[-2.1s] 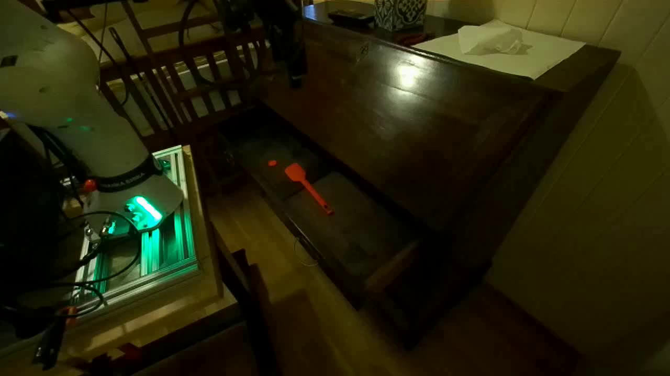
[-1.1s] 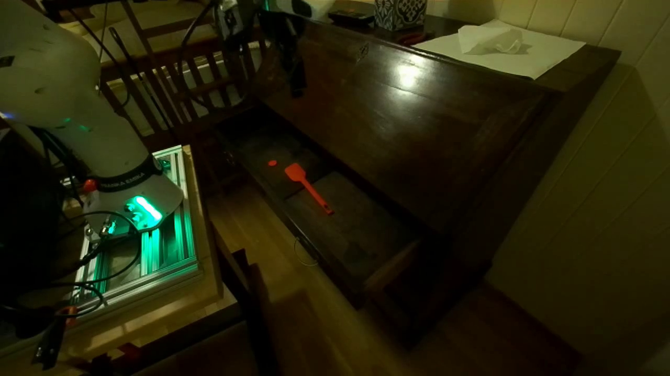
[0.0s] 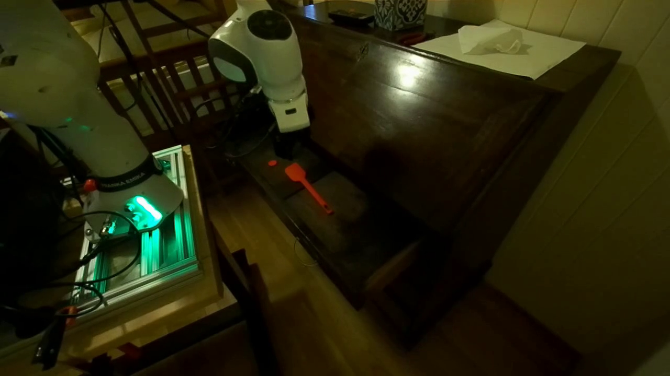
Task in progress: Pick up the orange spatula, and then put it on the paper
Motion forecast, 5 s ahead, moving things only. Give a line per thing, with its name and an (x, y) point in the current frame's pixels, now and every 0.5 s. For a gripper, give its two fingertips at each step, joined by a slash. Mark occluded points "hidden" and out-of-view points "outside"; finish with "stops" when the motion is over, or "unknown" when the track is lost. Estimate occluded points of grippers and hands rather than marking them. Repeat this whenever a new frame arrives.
gripper: (290, 158)/(307, 136) (291, 159)/(307, 137) (292, 171)/(312, 150) (297, 188)/(318, 169) (304, 191)/(325, 175) (305, 192)/(326, 178) (304, 192)/(325, 178) (307, 189)/(322, 178) (306, 188)/(316, 180) (303, 190)/(310, 185) (300, 194)/(309, 185)

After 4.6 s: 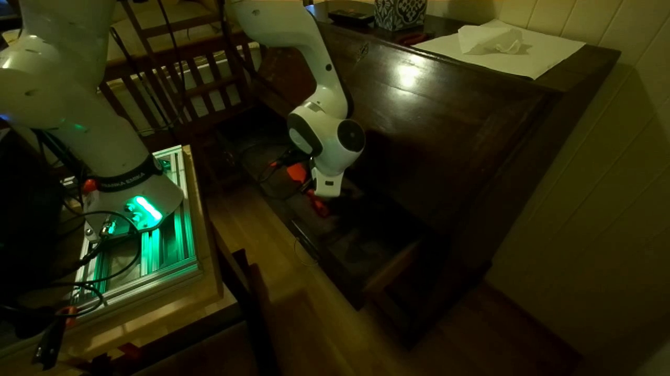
orange spatula: (307, 187) (306, 189) (304, 189) (302, 180) (300, 166) (305, 119) (319, 55) (336, 28) (358, 22) (409, 2) (450, 5)
gripper: (303, 191)/(309, 185) (299, 195)/(309, 185) (302, 193)/(306, 189) (305, 184)/(309, 180) (296, 167)/(301, 163) (303, 127)/(308, 122) (326, 54)/(330, 48) (337, 34)/(341, 29) (359, 28)/(363, 22) (413, 8)/(418, 1) (454, 6)/(462, 0)

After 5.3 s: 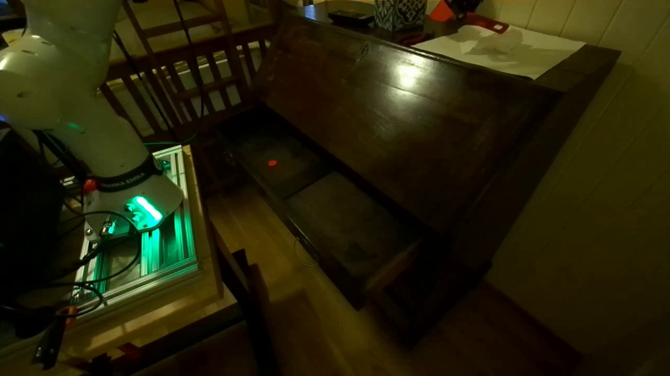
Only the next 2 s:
orange spatula: (464, 18) (469, 46) stops
gripper: (461, 22)/(469, 18) (464, 42)/(476, 36) (443, 8)/outside outside outside

